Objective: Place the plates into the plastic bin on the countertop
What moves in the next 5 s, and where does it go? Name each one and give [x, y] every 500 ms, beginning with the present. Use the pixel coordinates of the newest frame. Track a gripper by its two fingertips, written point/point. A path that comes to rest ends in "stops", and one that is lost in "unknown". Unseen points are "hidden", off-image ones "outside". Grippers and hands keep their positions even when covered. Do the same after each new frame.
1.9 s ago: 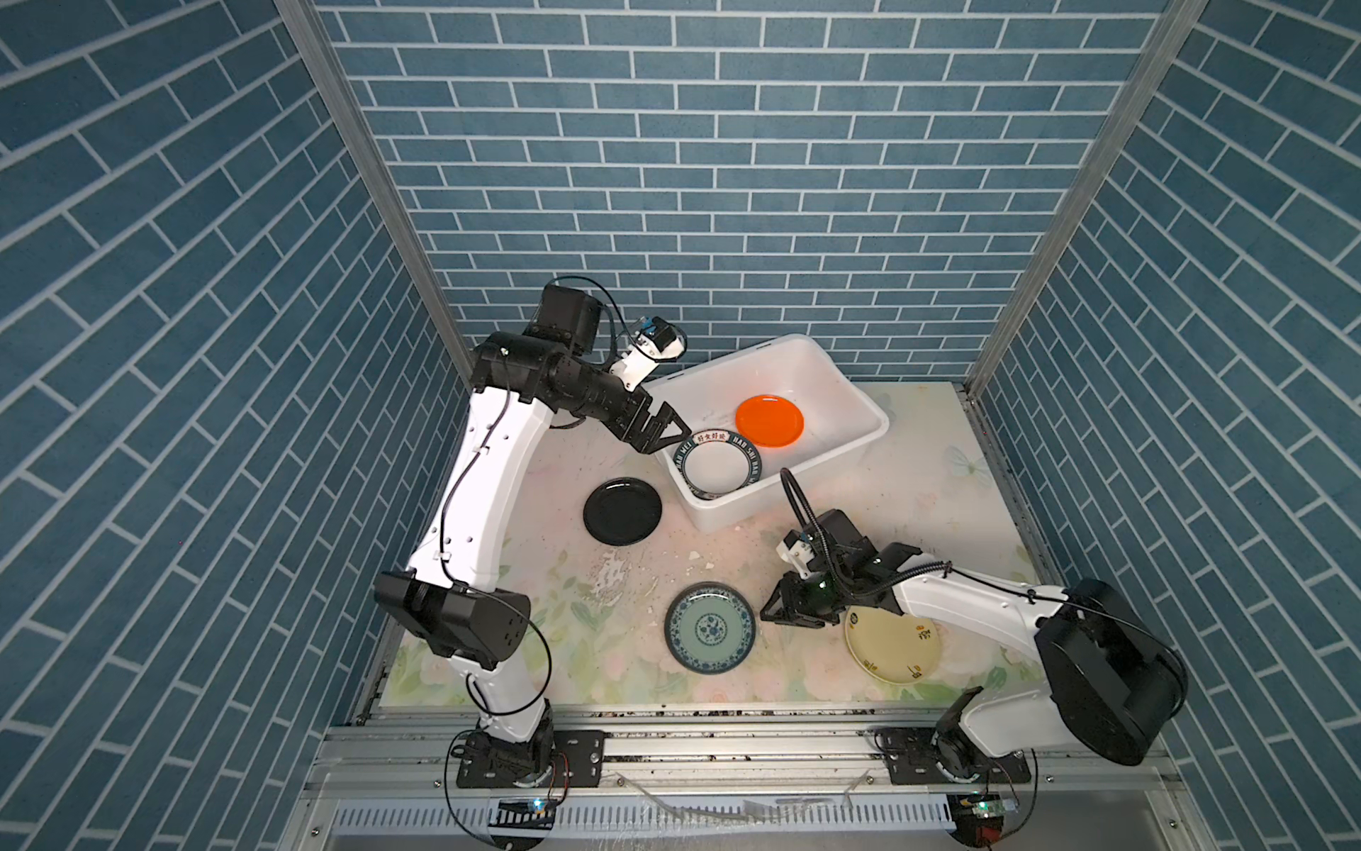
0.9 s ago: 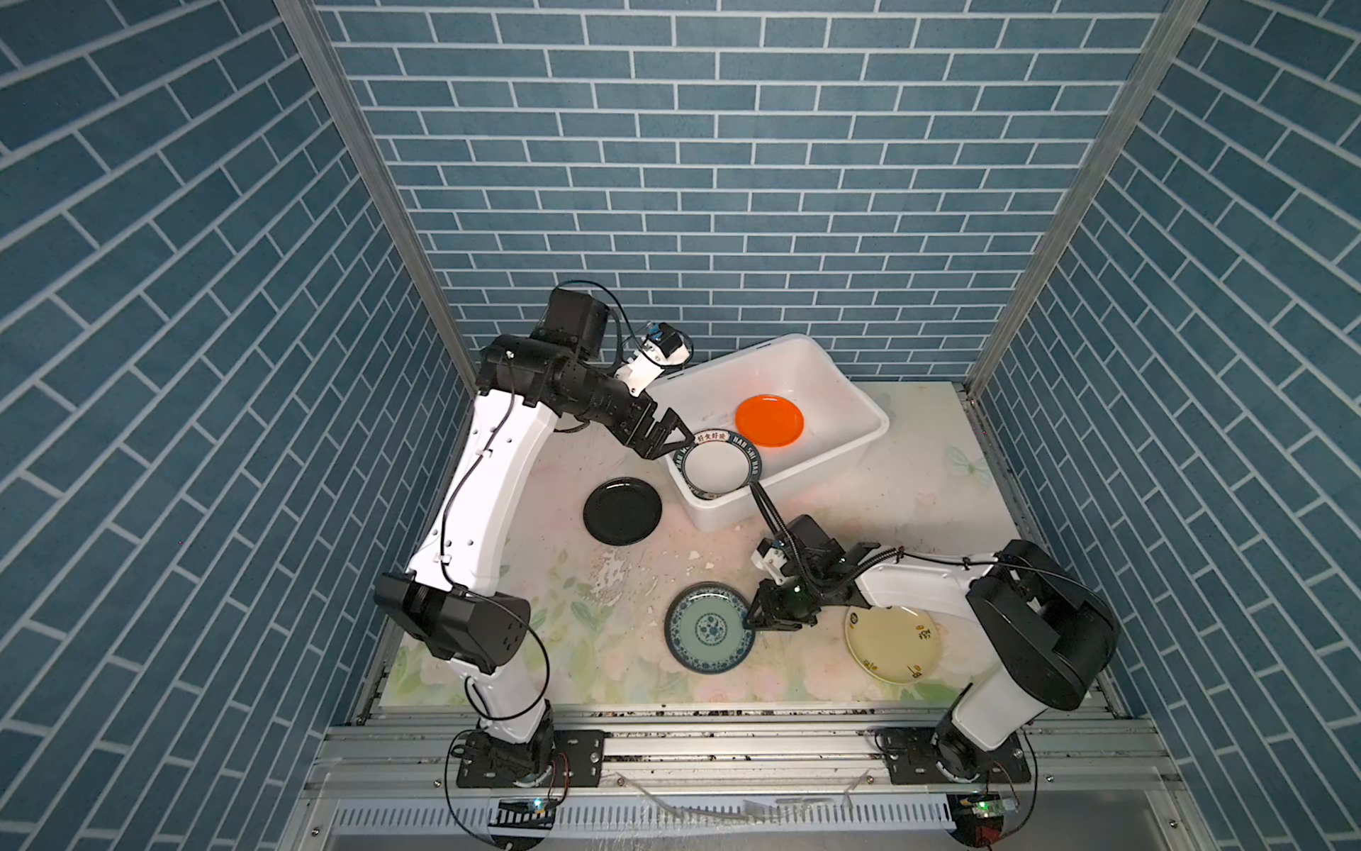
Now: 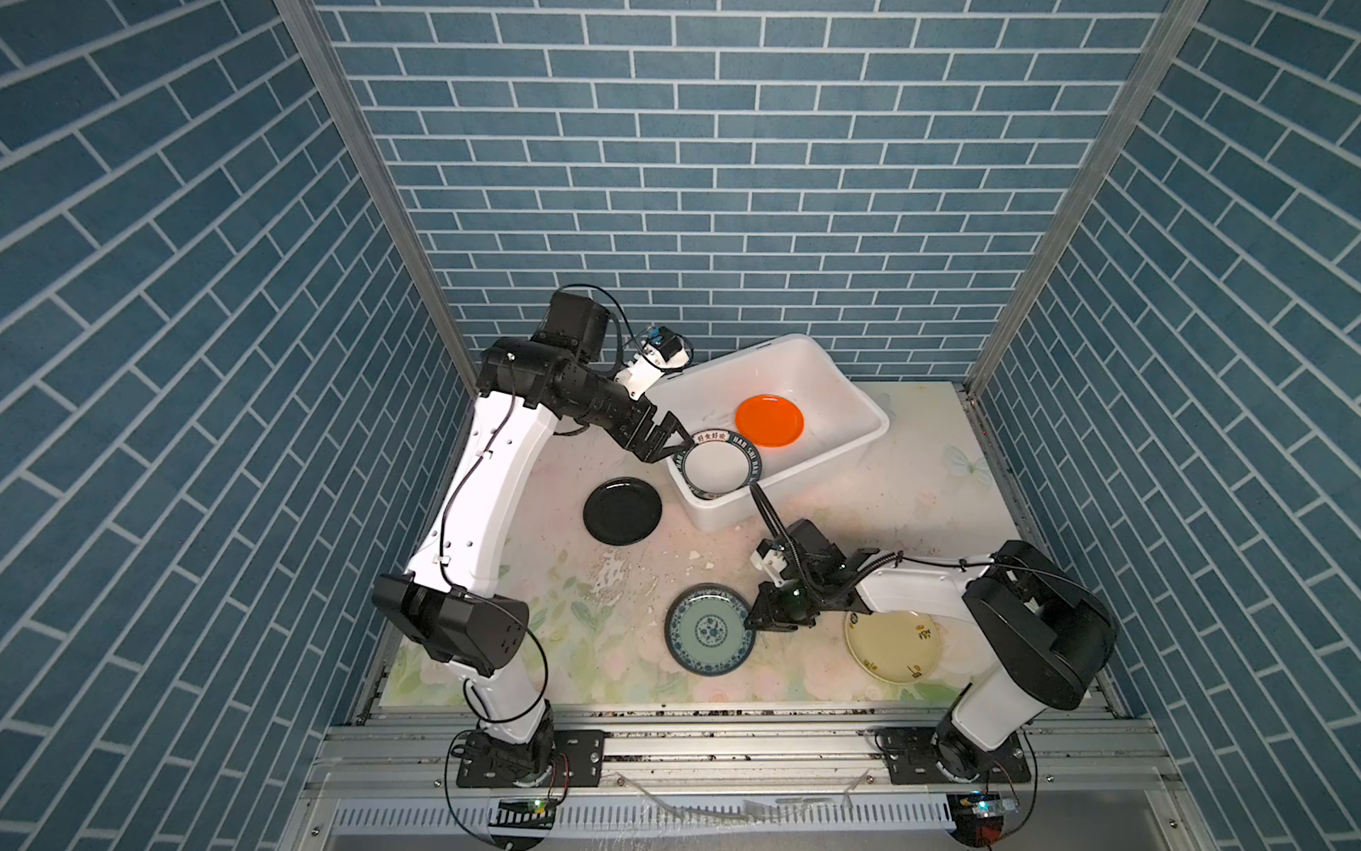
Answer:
teal patterned plate: [710, 630] [710, 630] [717, 634] [738, 628] [746, 566] [746, 443] [761, 431] [776, 420] [783, 414] stops
robot's right gripper: [746, 626]/[750, 626] [746, 626]/[749, 626] [752, 625]/[754, 626] [777, 617]/[779, 617] [792, 558]/[794, 558] [787, 447]/[789, 448] [806, 411]/[807, 412] stops

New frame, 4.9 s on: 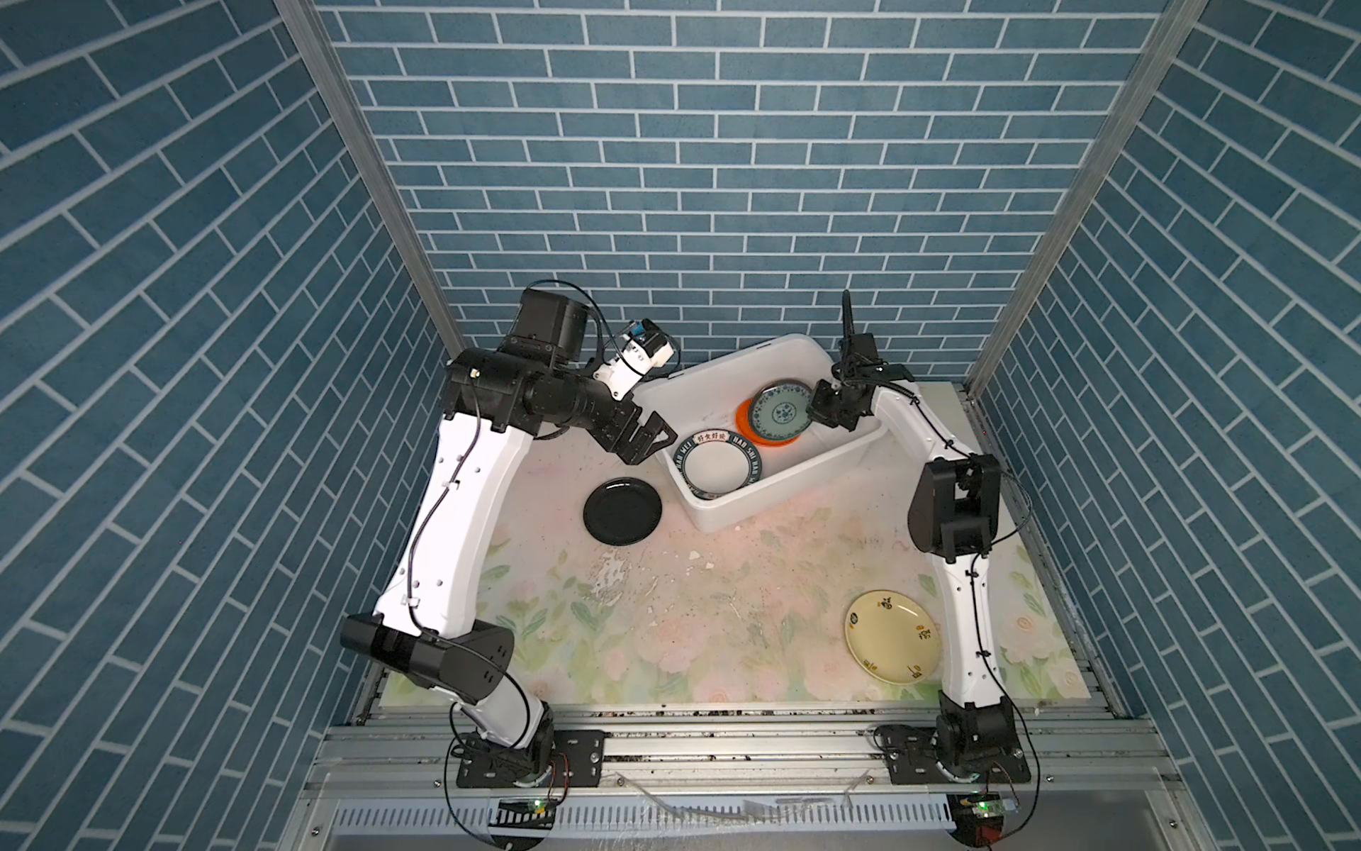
robot's left gripper: [632, 399]/[673, 438] [633, 401]/[673, 440] [632, 401]/[673, 441] [632, 401]/[673, 441] [630, 402]/[671, 442] [632, 402]/[672, 442] [633, 403]/[673, 442] [623, 407]/[665, 446] [623, 413]/[663, 454] [629, 422]/[667, 462] [625, 432]/[663, 474]
robot's right gripper: [808, 415]/[810, 416] [803, 416]/[804, 416] [801, 422]/[802, 423] [800, 421]/[803, 423] [798, 421]/[804, 425] [798, 422]/[805, 427] [798, 422]/[806, 427] [816, 373]/[824, 377] [888, 436]/[906, 444] [950, 577]/[972, 600] [941, 635]/[960, 662]

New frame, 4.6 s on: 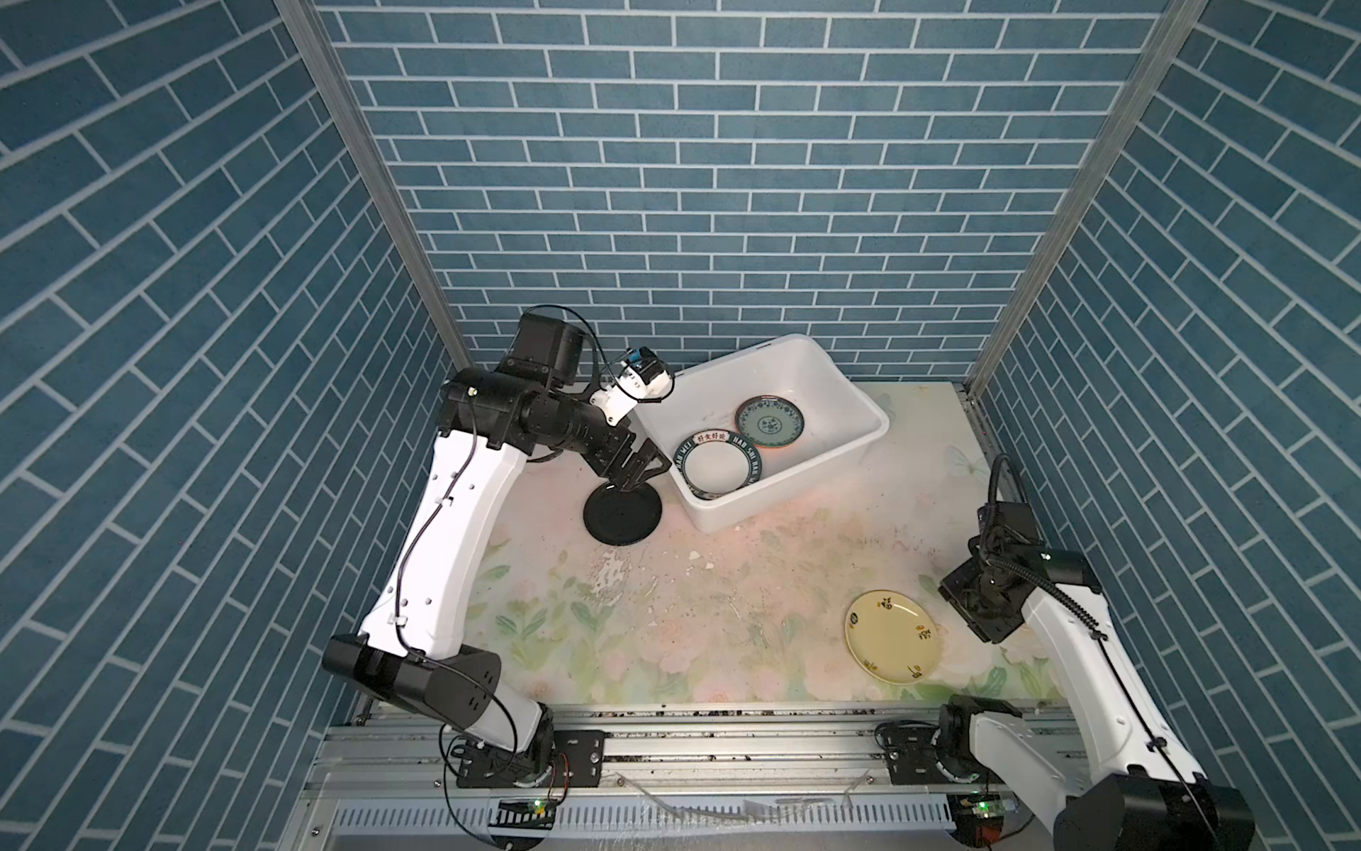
yellow plate: [893, 636] [893, 636] [890, 634] [876, 623] [861, 614] [855, 613] [855, 613] [855, 613] [855, 613] [852, 611] [839, 605]
robot's right gripper: [950, 599]/[971, 623] [938, 637]/[958, 665] [923, 642]/[938, 667] [913, 631]/[922, 649] [893, 598]/[902, 611] [888, 576]/[901, 590] [893, 588]/[910, 604] [898, 609]/[915, 623] [891, 613]/[906, 627] [886, 616]/[900, 628] [872, 612]/[882, 621]

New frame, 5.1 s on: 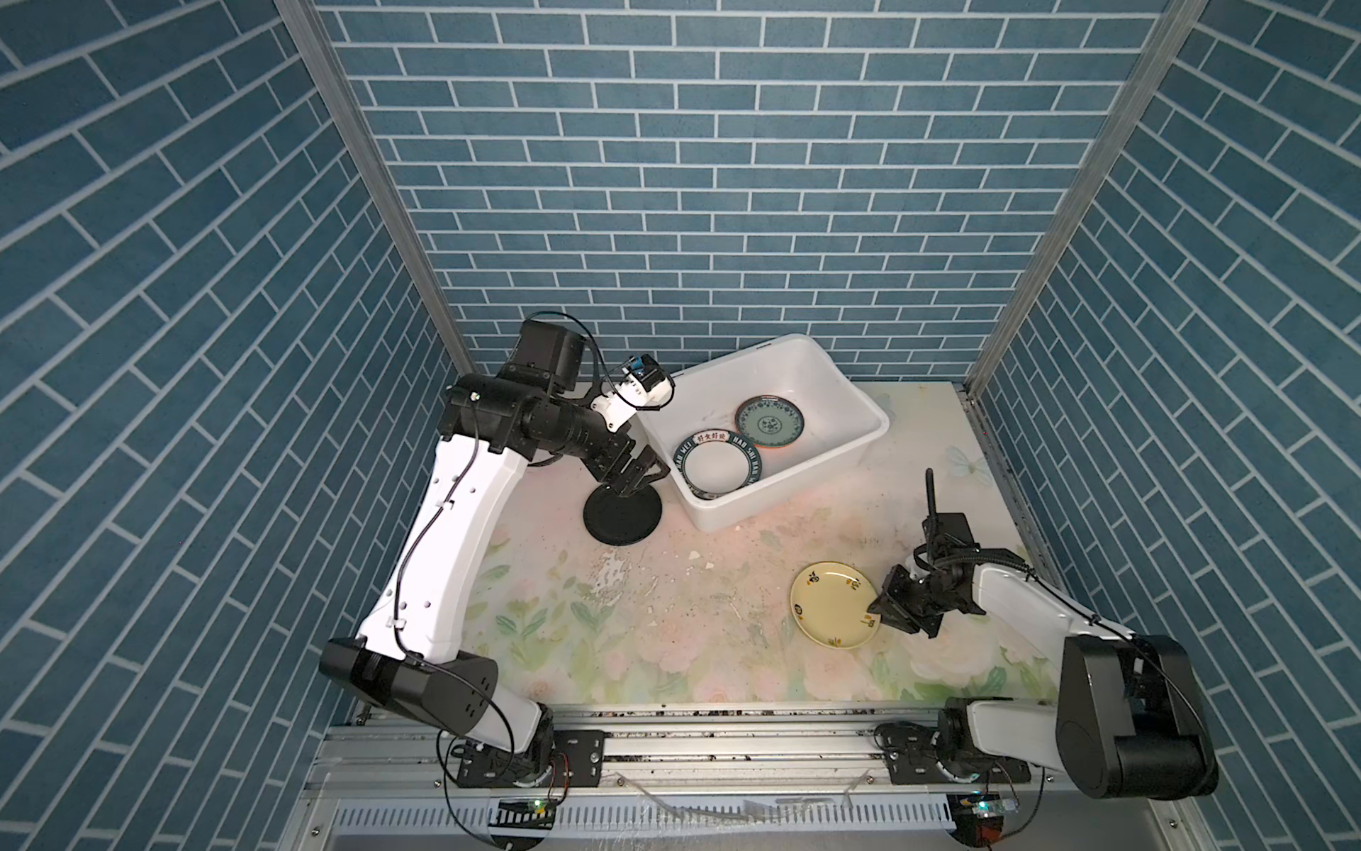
yellow plate: [836, 604] [821, 598] [818, 589] [817, 580] [815, 577] [814, 574] [812, 572] [812, 574] [814, 568] [825, 559] [833, 540]
robot's right gripper: [869, 611]/[878, 619] [856, 606]/[862, 611] [852, 599]/[855, 602] [851, 598]/[853, 599] [851, 591]/[853, 592] [849, 593]/[851, 594] [848, 591]/[850, 593] [847, 588]/[851, 591] [849, 583]/[851, 584] [865, 570]/[866, 571] [876, 548]/[878, 549]

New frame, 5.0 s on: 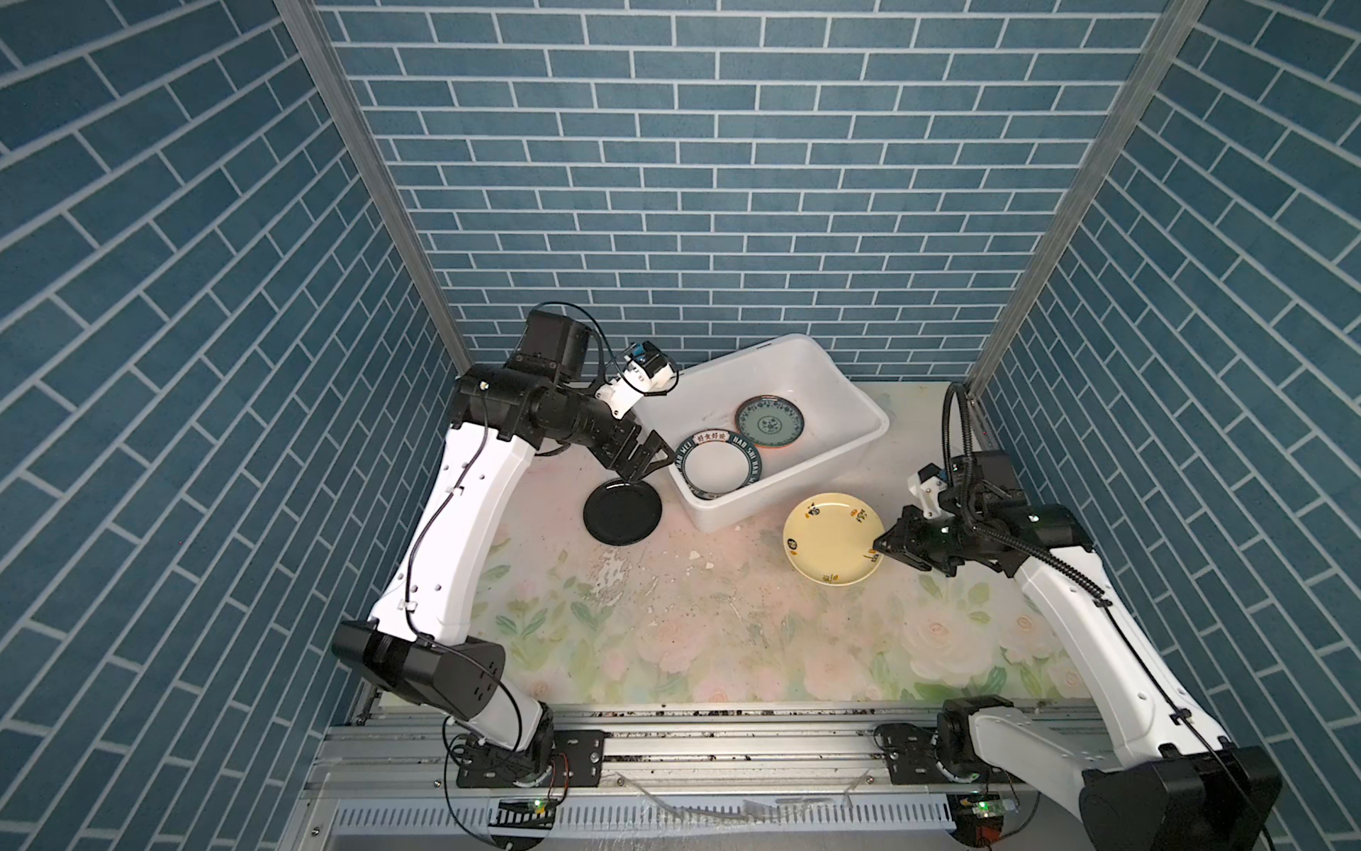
yellow plate: [834, 538] [819, 469] [798, 405] [786, 395] [779, 398] [783, 400] [782, 412] [780, 415] stops
robot's right gripper: [877, 546]/[878, 547] [860, 475]/[862, 476] [834, 400]/[835, 401] [820, 402]/[821, 403] [808, 402]/[809, 403] [813, 403]/[814, 403] [811, 412]/[812, 413] stops

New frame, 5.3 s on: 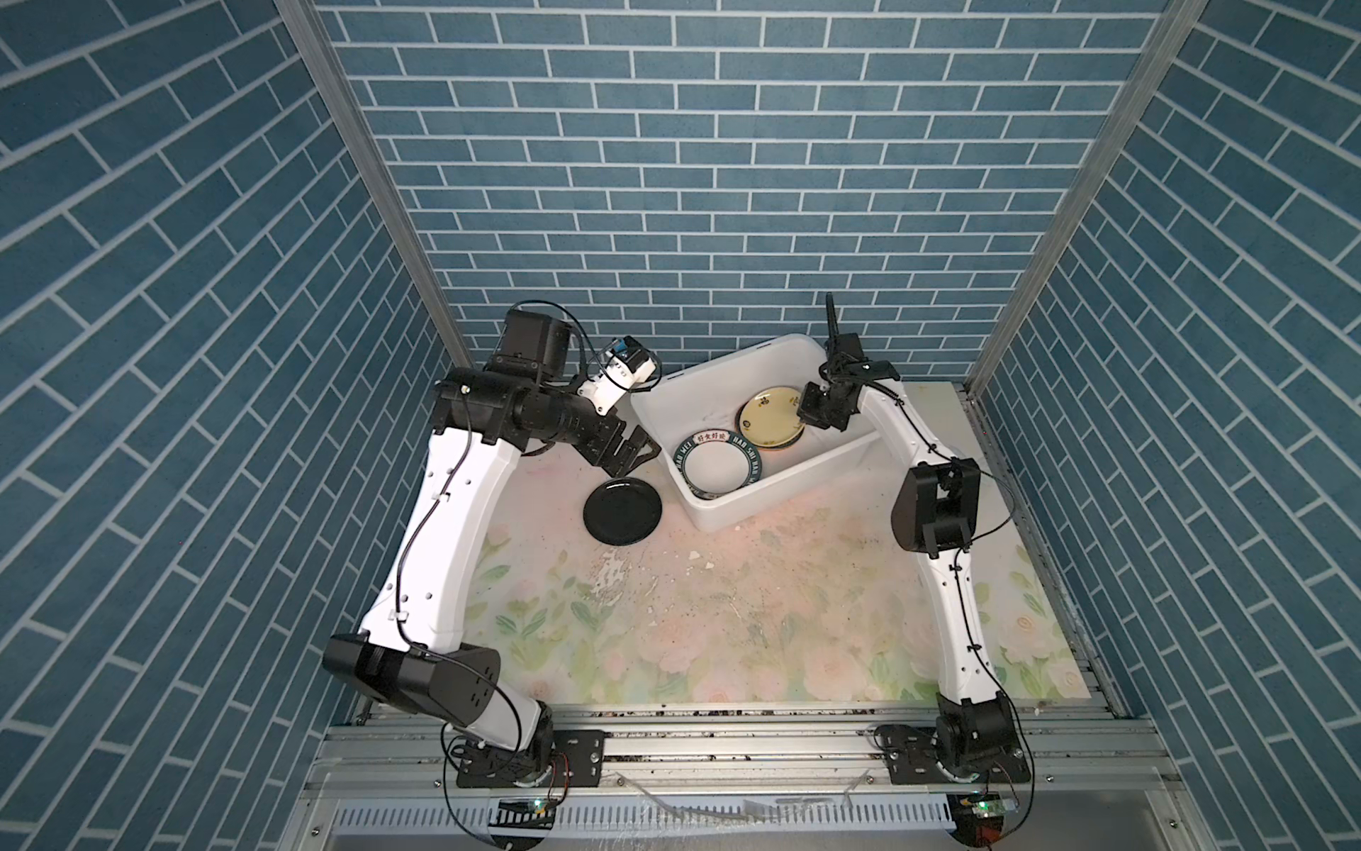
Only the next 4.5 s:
robot's left gripper: [615, 414]/[657, 451] [615, 413]/[656, 451] [613, 414]/[654, 451] [612, 417]/[653, 454] [577, 437]/[621, 449] [560, 475]/[595, 459] [559, 503]/[594, 484] [565, 515]/[596, 496] [576, 518]/[603, 501] [585, 517]/[605, 505]
robot's right gripper: [802, 418]/[804, 419] [801, 421]/[805, 423] [801, 425]/[806, 428] [802, 427]/[807, 430] [804, 417]/[809, 420] [821, 360]/[826, 363] [819, 392]/[823, 394] stops

